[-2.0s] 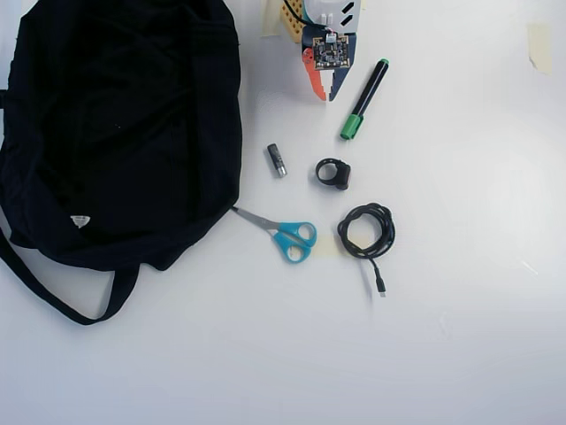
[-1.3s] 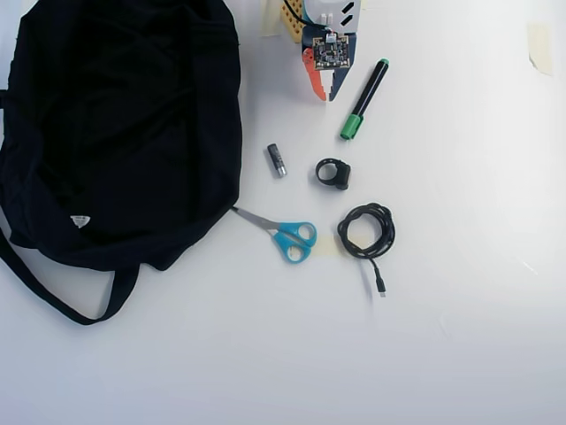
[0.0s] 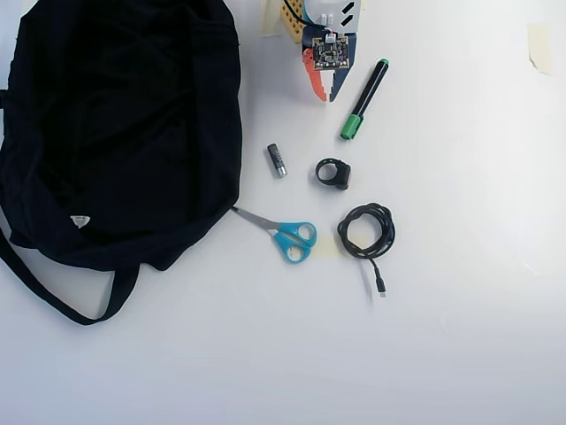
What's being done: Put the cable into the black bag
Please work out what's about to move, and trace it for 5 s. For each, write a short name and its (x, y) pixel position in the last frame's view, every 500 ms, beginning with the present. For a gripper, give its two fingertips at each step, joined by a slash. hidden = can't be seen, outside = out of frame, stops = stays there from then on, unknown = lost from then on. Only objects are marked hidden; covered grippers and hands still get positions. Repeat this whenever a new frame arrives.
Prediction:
gripper: (333, 104)/(333, 104) (343, 136)/(343, 136) (360, 164)/(360, 164) (362, 244)/(362, 244) (357, 252)/(357, 252) (359, 252)/(358, 252) (354, 181)/(354, 181) (347, 140)/(347, 140) (346, 137)/(346, 137) (344, 133)/(344, 133) (341, 154)/(341, 155)

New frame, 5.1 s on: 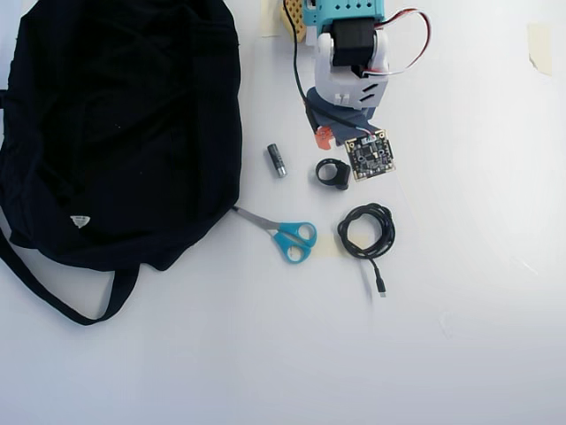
gripper: (342, 158)/(340, 160) (354, 183)/(343, 195) (365, 206)/(355, 218) (364, 218)/(355, 232) (370, 224)/(356, 249) (425, 211)/(417, 239) (432, 208)/(423, 236) (414, 216)/(403, 243) (407, 218)/(395, 245) (398, 217)/(385, 242) (396, 217)/(384, 242)

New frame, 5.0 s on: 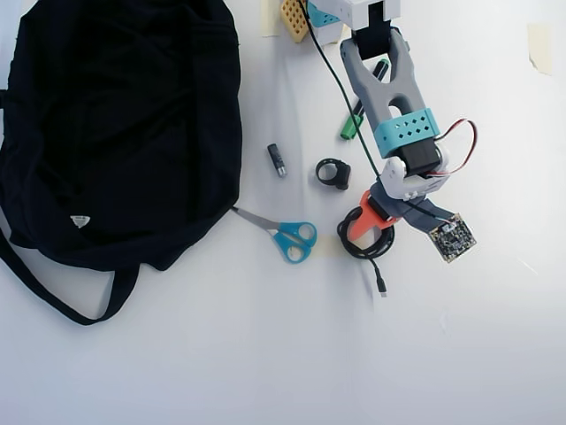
coiled black cable: (367, 236) (367, 236) (376, 230) (385, 224) (391, 225) (341, 233) (279, 204) (215, 145) (156, 85) (159, 99) (159, 99)
gripper: (396, 217)/(384, 242) (397, 217)/(393, 224) (397, 217)/(397, 217) (407, 210)/(407, 210) (417, 211)/(417, 211) (373, 223)/(372, 223) (303, 212)/(302, 212) (244, 156)/(244, 156) (171, 99)/(170, 99) (189, 116)/(170, 110) (297, 100)/(296, 100)

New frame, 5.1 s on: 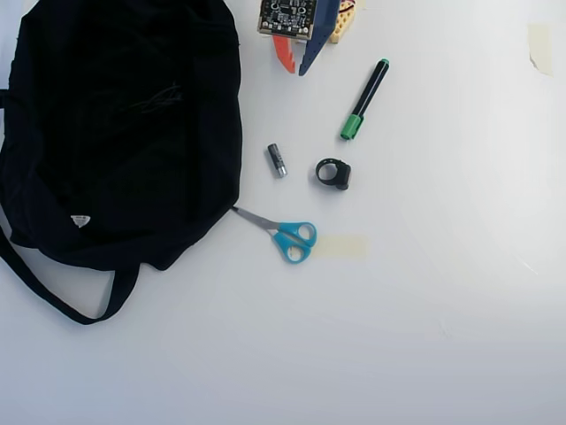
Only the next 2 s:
gripper: (300, 96)/(299, 96) (324, 105)/(324, 105) (331, 106)/(331, 106) stops

